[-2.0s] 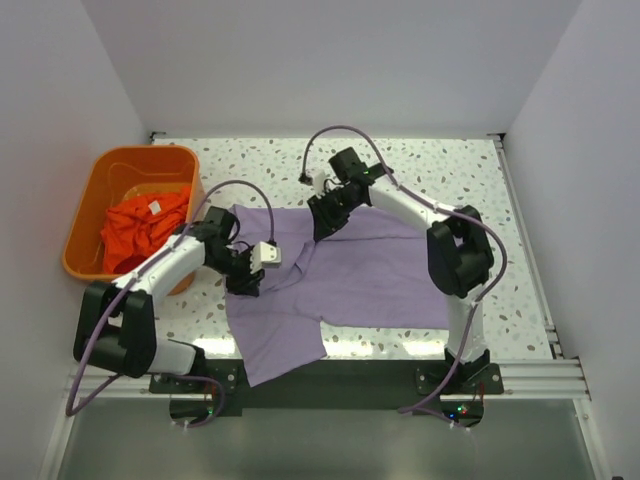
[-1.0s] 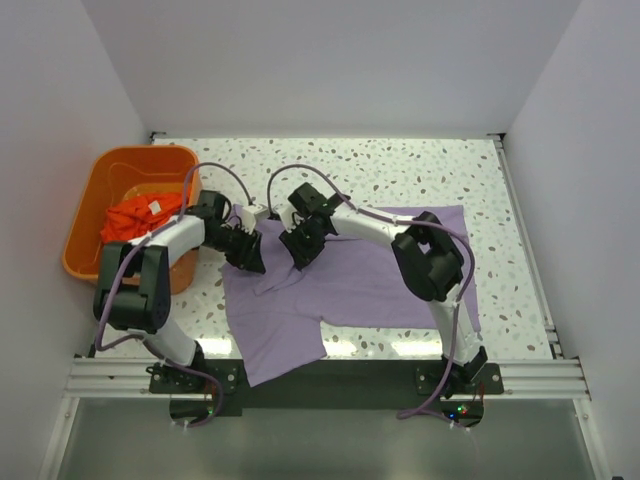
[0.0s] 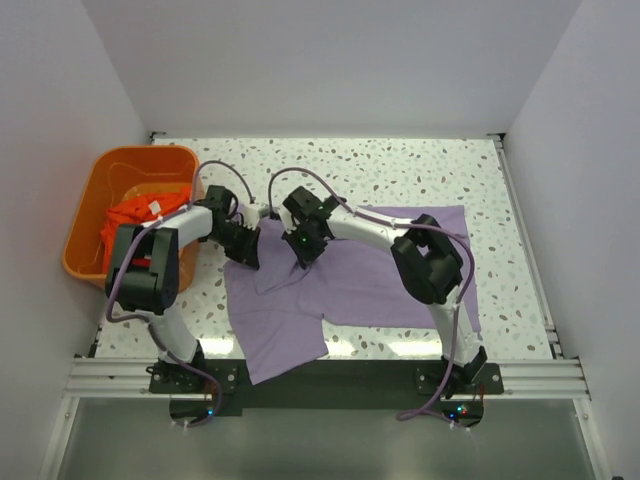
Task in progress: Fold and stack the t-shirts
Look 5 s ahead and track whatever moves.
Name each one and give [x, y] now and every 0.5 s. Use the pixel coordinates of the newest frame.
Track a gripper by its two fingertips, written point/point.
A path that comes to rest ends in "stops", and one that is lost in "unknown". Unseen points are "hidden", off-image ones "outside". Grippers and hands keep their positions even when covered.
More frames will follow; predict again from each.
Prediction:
robot's left gripper: [258, 267]/[258, 267] [258, 267]/[258, 267] [258, 267]/[258, 267] [253, 264]/[258, 269] [257, 287]/[259, 297] [265, 284]/[265, 292] [265, 291]/[265, 291] [265, 286]/[266, 295] [266, 289]/[266, 291] [266, 284]/[266, 284] [266, 286]/[266, 286]
robot's right gripper: [303, 266]/[303, 266] [319, 268]/[319, 268] [320, 266]/[329, 261] [315, 267]/[324, 262] [321, 272]/[321, 272] [319, 272]/[319, 272] [319, 272]/[319, 272] [320, 271]/[320, 271] stops

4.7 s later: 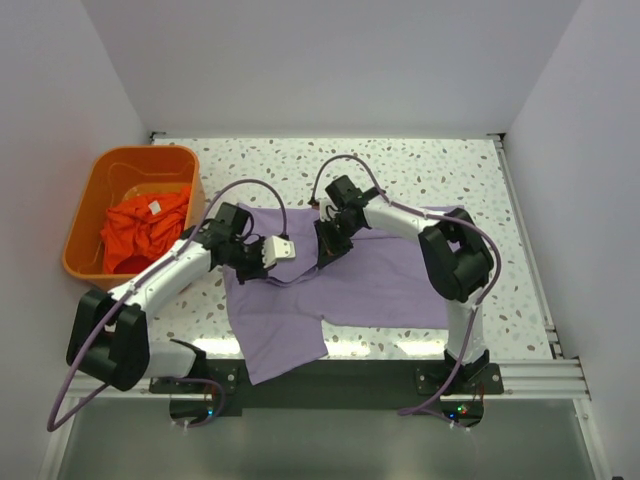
purple t-shirt: [339, 276] [339, 276] [339, 276] [339, 276] [338, 275] [338, 264] stops
robot's left gripper: [267, 277]/[267, 277] [266, 288]/[266, 288] [265, 289]/[266, 295] [262, 221]/[269, 228] [246, 222]/[253, 226] [239, 200]/[248, 205] [247, 186]/[262, 197] [237, 270]/[240, 290] [242, 299]/[240, 321] [247, 308]/[245, 331] [260, 322]/[255, 346]
robot's right gripper: [319, 266]/[319, 266] [319, 267]/[319, 267] [322, 272]/[325, 271] [387, 218]/[389, 218] [433, 217]/[433, 217] [436, 206]/[436, 206] [425, 191]/[441, 184] [438, 284]/[447, 271] [456, 316]/[461, 306] [458, 312]/[460, 307] [458, 304]/[458, 304]

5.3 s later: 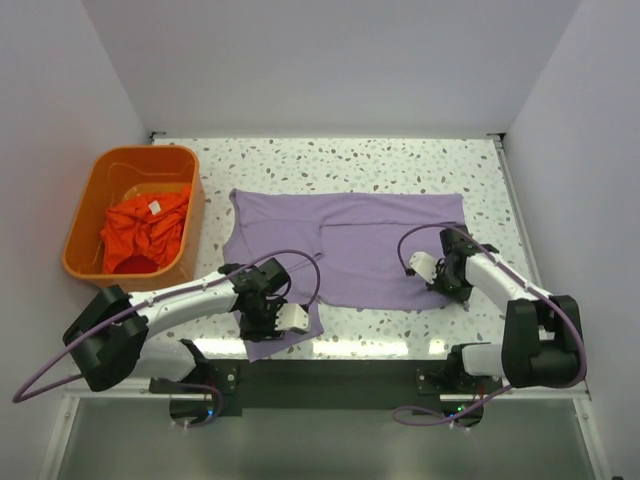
purple t-shirt: [338, 260] [338, 260] [338, 260] [338, 260] [339, 259] [341, 256] [344, 248] [345, 241] [345, 238] stops
robot's left gripper: [260, 325]/[257, 341] [260, 331]/[260, 331] [261, 321]/[255, 349] [264, 330]/[256, 354] [261, 335]/[261, 335] [264, 313]/[264, 313] [259, 274]/[259, 274] [258, 237]/[258, 237] [263, 221]/[263, 221] [263, 209]/[263, 209] [265, 211]/[265, 211]
robot's right gripper: [456, 300]/[456, 300] [453, 295]/[453, 295] [454, 296]/[454, 296] [454, 296]/[454, 296] [455, 293]/[455, 293] [459, 300]/[459, 300] [458, 285]/[458, 285] [459, 255]/[459, 255] [455, 245]/[455, 245] [454, 236]/[454, 236] [454, 231]/[454, 231]

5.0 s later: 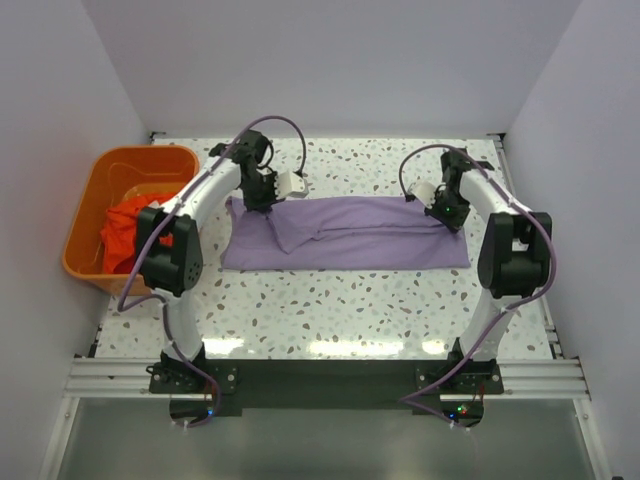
robot's left gripper: [265, 211]/[265, 211] [251, 176]/[256, 186] [243, 231]/[250, 237] [240, 256]/[247, 260] [269, 229]/[280, 237] [279, 245]/[288, 249] [287, 251]/[290, 252] [296, 240]/[296, 240] [305, 245]/[305, 245] [300, 230]/[305, 233] [269, 228]/[274, 230]
robot's right gripper: [454, 231]/[454, 231] [453, 217]/[460, 207] [451, 242]/[454, 238] [452, 254]/[455, 251] [443, 236]/[448, 232] [437, 237]/[443, 232] [437, 237]/[443, 232] [437, 237]/[443, 233] [438, 238]/[443, 234] [428, 235]/[433, 230] [414, 235]/[417, 231]

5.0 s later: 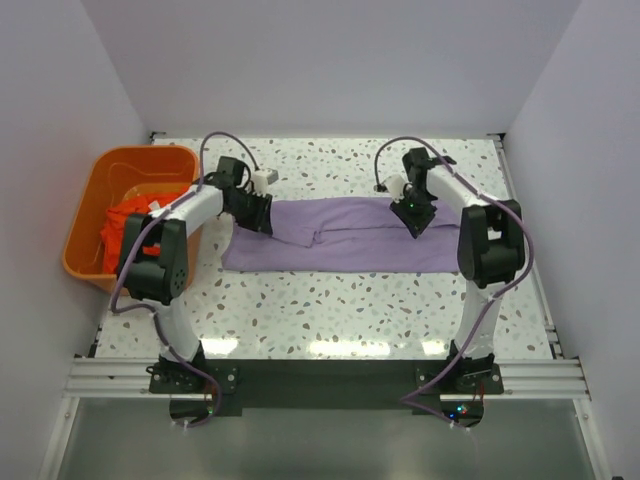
purple t-shirt: [345, 235] [349, 236] [355, 238] [357, 242] [358, 254] [343, 252] [337, 255] [333, 258] [333, 258] [333, 251] [332, 239]
robot's left gripper: [267, 231]/[272, 233] [268, 214]/[273, 216] [271, 161]/[280, 166] [279, 217]/[286, 220] [287, 204]/[293, 206] [295, 169]/[307, 177] [292, 196]/[302, 203] [294, 205]/[303, 209] [296, 207]/[303, 210] [296, 208]/[300, 209] [296, 193]/[300, 194]
robot's right gripper: [414, 237]/[418, 233] [415, 264]/[418, 260] [419, 237]/[422, 234] [426, 253]/[428, 251] [405, 296]/[406, 292] [370, 288]/[372, 284] [374, 309]/[375, 307] [342, 304]/[344, 300] [347, 224]/[349, 222] [354, 216]/[356, 215] [353, 201]/[356, 199]

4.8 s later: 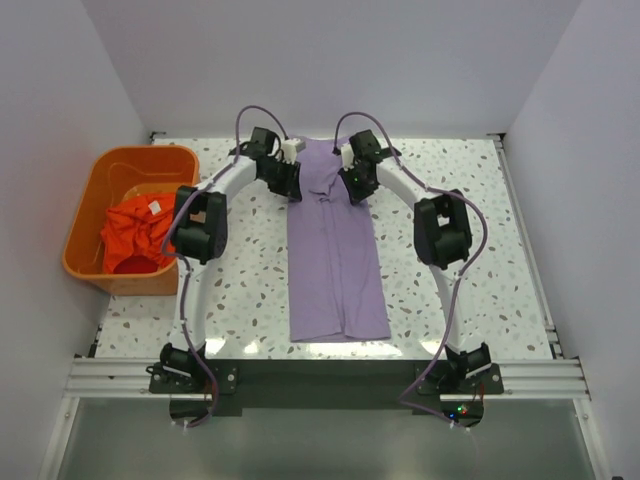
purple t-shirt: [334, 243] [329, 233] [326, 228] [326, 228] [326, 228] [326, 228] [326, 228] [326, 229] [326, 236] [326, 227] [326, 216]
robot's left gripper: [296, 197]/[301, 199] [295, 188]/[301, 190] [279, 165]/[301, 177] [257, 152]/[278, 188] [286, 295]/[281, 329] [290, 312]/[286, 332] [294, 314]/[291, 326] [296, 316]/[295, 317] [303, 328]/[302, 329] [299, 279]/[299, 280] [300, 234]/[300, 235]
robot's right gripper: [353, 203]/[355, 202] [351, 196]/[355, 194] [342, 180]/[357, 172] [355, 195]/[374, 160] [372, 329]/[366, 301] [371, 330]/[366, 315] [364, 326]/[360, 316] [360, 319]/[360, 319] [355, 335]/[355, 335] [356, 283]/[356, 283] [353, 236]/[353, 236]

